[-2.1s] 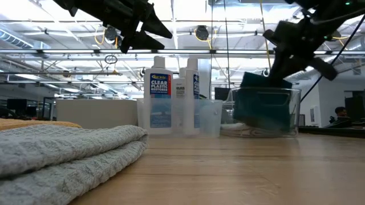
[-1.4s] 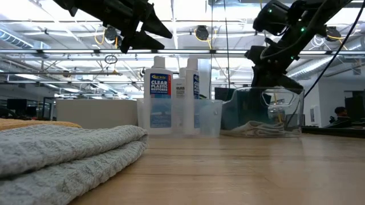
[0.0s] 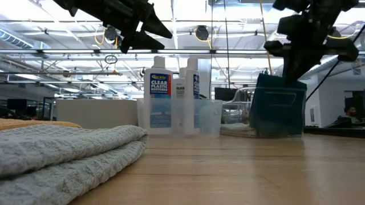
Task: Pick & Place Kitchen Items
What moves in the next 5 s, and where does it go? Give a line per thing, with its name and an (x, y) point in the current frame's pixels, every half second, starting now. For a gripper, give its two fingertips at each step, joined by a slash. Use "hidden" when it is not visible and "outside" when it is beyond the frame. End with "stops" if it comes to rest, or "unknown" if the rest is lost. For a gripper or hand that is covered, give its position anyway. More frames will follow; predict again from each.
dark teal cloth: (278, 106) (262, 110) (253, 117) stops
folded orange cloth: (33, 128) (33, 128) (33, 128) (33, 128) (33, 128) (33, 128) (33, 128) (33, 128) (33, 129) (44, 126) (89, 114)
gray waffle-weave towel: (64, 159) (64, 159) (64, 159) (64, 159) (64, 159) (64, 159) (64, 159) (64, 159) (64, 159) (67, 160) (73, 160)
robot's left gripper: (165, 47)/(172, 37) (165, 47)/(172, 37) (165, 47)/(172, 37) (165, 47)/(172, 37) (165, 47)/(172, 37) (167, 48)/(173, 34) (77, 80)/(57, 58) (51, 118)/(27, 110) (22, 149)/outside (34, 146)/(33, 146) (121, 75)/(120, 75)
robot's right gripper: (281, 91)/(281, 91) (252, 99)/(252, 99) (240, 116)/(240, 115) (237, 88)/(239, 83) (246, 61)/(243, 64) (252, 41)/(246, 47) (256, 31)/(248, 37) (256, 30)/(248, 36) (256, 33)/(248, 38) stops

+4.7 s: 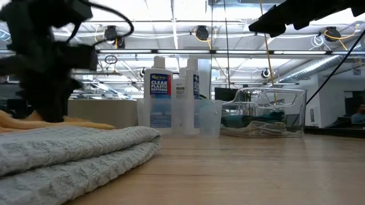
folded orange cloth: (50, 125) (115, 107) (180, 89) (226, 76) (244, 70) (262, 63) (272, 62) (271, 66) (255, 85) (263, 79) (288, 54)
gray waffle-weave towel: (69, 160) (75, 160) (82, 160) (86, 160) stops
robot's left gripper: (62, 134)/(61, 134) (142, 42)/(142, 42) (183, 33)/(184, 33) (214, 37)/(214, 37) (215, 35)/(215, 35) (216, 25)/(224, 20) outside outside outside outside outside
robot's right gripper: (256, 33)/(248, 39) (248, 29)/(241, 35) (239, 2)/(234, 11) (234, 20)/(228, 31) (228, 57)/(224, 62) (244, 61)/(244, 61) (270, 39)/(270, 39) (261, 52)/(261, 52) (243, 83)/(243, 83) (250, 64)/(250, 64) (287, 17)/(287, 17)

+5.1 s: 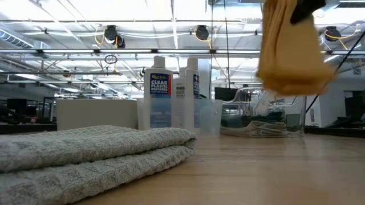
folded orange cloth: (293, 48) (280, 72) (266, 95) (258, 110) (256, 112) stops
gray waffle-weave towel: (86, 160) (86, 160) (86, 160) (86, 160) (86, 160) (86, 160) (86, 160) (86, 160) (88, 161) (140, 138) (201, 109)
robot's left gripper: outside outside outside (204, 1)/outside outside (205, 5)/outside (166, 65)/(150, 43) (135, 149)/(104, 135) (133, 156)/(111, 146) (148, 141)/(147, 140) (208, 63)/(208, 63)
robot's right gripper: (286, 31)/(286, 31) (250, 80)/(250, 80) (243, 106)/(243, 106) (239, 109)/(237, 109) (237, 89)/(234, 83) (245, 27)/(239, 33) outside/(246, 8) (266, 3)/(249, 11) stops

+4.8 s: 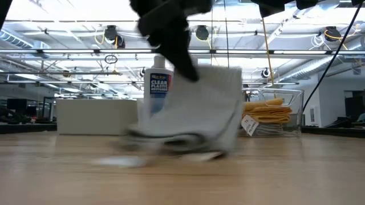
gray waffle-weave towel: (191, 114) (215, 101) (235, 89) (238, 84) (240, 78) (247, 73) (271, 65) (270, 72) (256, 89) (254, 97) (256, 101)
robot's left gripper: (194, 85)/(194, 85) (217, 53)/(217, 53) (222, 49)/(223, 49) (224, 48)/(225, 48) (225, 47)/(226, 47) (231, 17)/(233, 15) outside outside outside stops
robot's right gripper: (265, 5)/(250, 12) (256, 2)/(243, 13) (237, 26)/(228, 39) (236, 67)/(229, 76) (236, 58)/(234, 64) (242, 53)/(242, 53) (269, 49)/(269, 49) (259, 63)/(259, 63) (242, 80)/(242, 80) (240, 106)/(239, 104) (236, 91)/(239, 86)

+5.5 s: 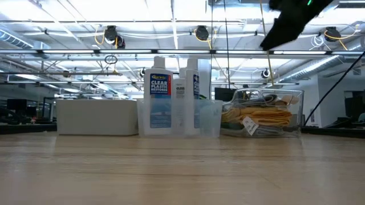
robot's left gripper: outside (108, 7)/(107, 5) (99, 43)/(99, 41) (99, 52)/(98, 50) (99, 47)/(98, 46) (98, 53)/(97, 52) stops
robot's right gripper: (258, 59)/(260, 61) (305, 21)/(305, 29) outside/(278, 14) (286, 26)/(280, 35) (276, 50)/(272, 57) (272, 68)/(271, 72) (272, 73)/(271, 76) stops

